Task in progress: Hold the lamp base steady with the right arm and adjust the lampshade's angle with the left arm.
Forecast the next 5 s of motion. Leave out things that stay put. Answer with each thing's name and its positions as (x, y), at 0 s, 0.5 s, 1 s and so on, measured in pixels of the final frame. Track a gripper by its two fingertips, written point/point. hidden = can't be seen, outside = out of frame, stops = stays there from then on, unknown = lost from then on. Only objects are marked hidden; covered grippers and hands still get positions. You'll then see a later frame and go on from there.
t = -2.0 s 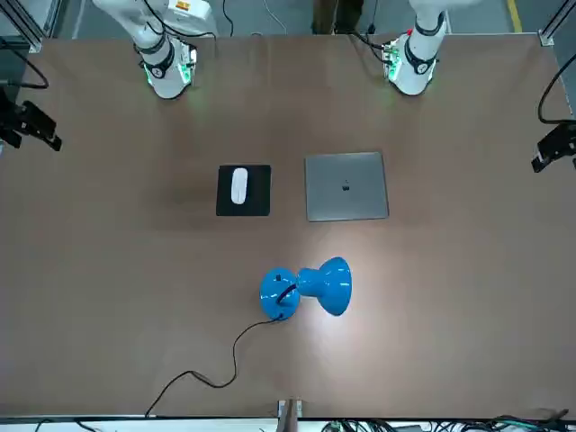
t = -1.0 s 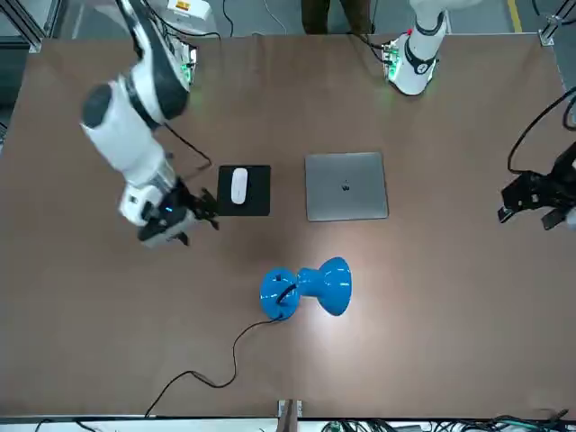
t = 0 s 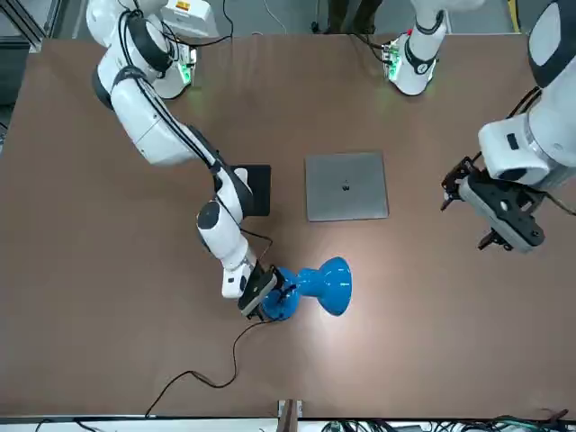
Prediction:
left gripper: (284, 293)/(264, 320) (291, 291)/(275, 317) (293, 289)/(280, 314) stops
right gripper: (442, 210)/(480, 248) (401, 208)/(433, 254) (367, 225)/(386, 276) (336, 238)/(346, 288) (325, 242)/(329, 291) (317, 248)/(321, 295) (314, 254)/(317, 301) (310, 256)/(312, 303) (305, 261)/(309, 307) (301, 265)/(305, 304) (301, 269)/(303, 302)

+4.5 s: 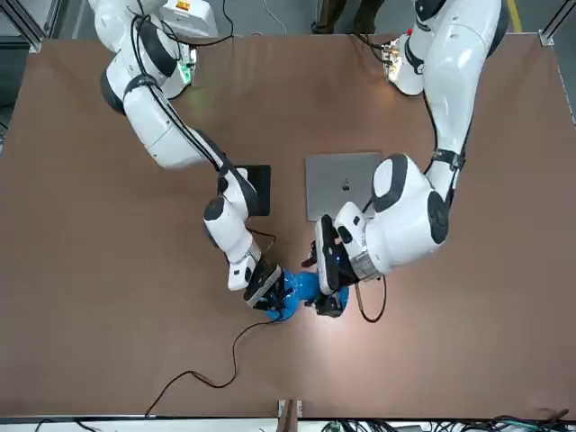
blue desk lamp: (306, 288) (306, 287) (306, 287) (306, 286) (306, 284) (306, 282) (305, 279) (303, 276) stops
left gripper: (292, 291)/(282, 311) (292, 291)/(282, 311) (292, 291)/(282, 311) (292, 291)/(282, 311) (292, 291)/(282, 311) (292, 291)/(282, 311) (292, 291)/(282, 311) (292, 291)/(282, 311) (292, 291)/(282, 311) (291, 291)/(280, 313) (288, 293)/(271, 319)
right gripper: (301, 265)/(305, 304) (301, 269)/(303, 302) (302, 270)/(304, 302) (302, 270)/(305, 301) (300, 272)/(311, 301) (298, 274)/(315, 301) (298, 273)/(317, 298) (297, 271)/(319, 293) (297, 265)/(319, 290) (316, 244)/(340, 279) (399, 210)/(432, 237)

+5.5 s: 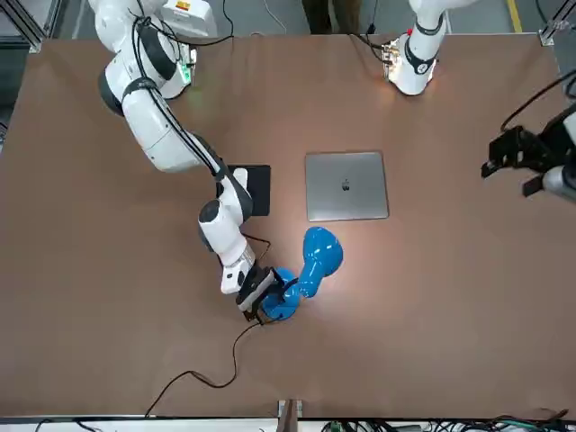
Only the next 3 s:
left gripper: (284, 294)/(263, 325) (266, 285)/(244, 309) (236, 268)/(210, 291) (214, 293)/(184, 301) (138, 236)/(106, 230) (87, 185)/(56, 172) (71, 162)/(38, 151)
right gripper: (482, 176)/(525, 195) (521, 180)/(565, 187) (526, 193)/(572, 193) (524, 163)/(567, 162) (525, 164)/(567, 162) (527, 166)/(570, 164) (529, 168)/(573, 166)

